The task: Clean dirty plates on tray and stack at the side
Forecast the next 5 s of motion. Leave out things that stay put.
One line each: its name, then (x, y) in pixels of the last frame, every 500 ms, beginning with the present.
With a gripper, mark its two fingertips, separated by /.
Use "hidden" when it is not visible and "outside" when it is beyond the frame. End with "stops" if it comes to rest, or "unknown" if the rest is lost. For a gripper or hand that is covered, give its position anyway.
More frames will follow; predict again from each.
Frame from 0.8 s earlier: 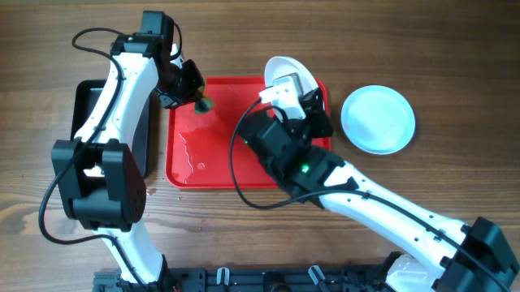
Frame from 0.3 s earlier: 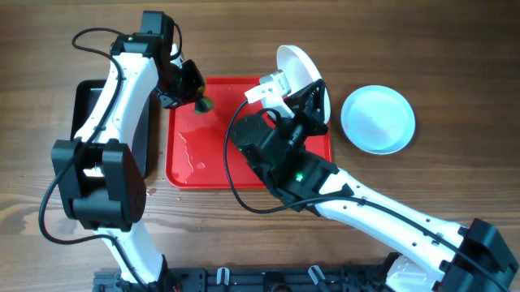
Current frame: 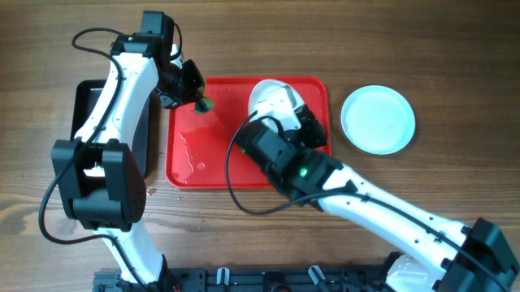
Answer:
white plate: (279, 112) (339, 100) (371, 114) (378, 119) stops
green and yellow sponge: (201, 101) (197, 101) (197, 101) (154, 112) (132, 123) (118, 133) (109, 139) (109, 139) (109, 139) (109, 139) hidden
robot's left gripper: (200, 97)/(200, 97) (195, 97)/(195, 96) (195, 96)/(195, 96) (158, 108)/(158, 108) (113, 127)/(113, 127) (97, 141)/(126, 113) (63, 102)/(97, 66) stops
robot's right gripper: (304, 108)/(305, 108) (367, 104)/(367, 104) (408, 134)/(409, 134) (382, 108)/(409, 127) (331, 107)/(366, 116) (333, 104)/(370, 113) (361, 104)/(406, 107) (365, 105)/(413, 101) (354, 151)/(400, 137) (346, 158)/(387, 145) (346, 158)/(387, 145)

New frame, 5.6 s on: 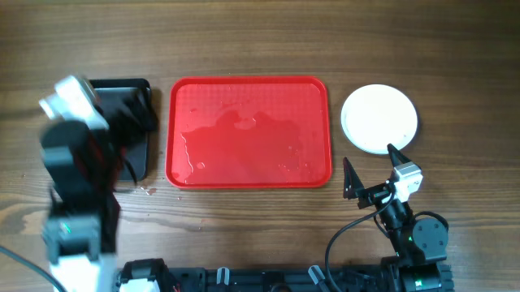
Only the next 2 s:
robot's left gripper: (102, 105)/(142, 87) (140, 149)/(183, 151) (142, 153)/(185, 157) stops

